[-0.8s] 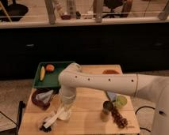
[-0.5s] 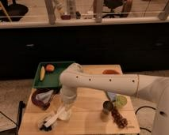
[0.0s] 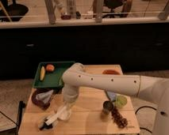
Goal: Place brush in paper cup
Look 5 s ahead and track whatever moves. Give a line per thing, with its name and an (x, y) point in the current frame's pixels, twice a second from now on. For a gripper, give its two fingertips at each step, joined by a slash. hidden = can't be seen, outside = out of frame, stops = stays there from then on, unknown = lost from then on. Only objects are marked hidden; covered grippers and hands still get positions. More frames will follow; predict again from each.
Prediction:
white brush with black bristles: (55, 118) (57, 117) (58, 119) stops
robot's right gripper: (69, 113)/(62, 106) (74, 115)/(59, 101) stops

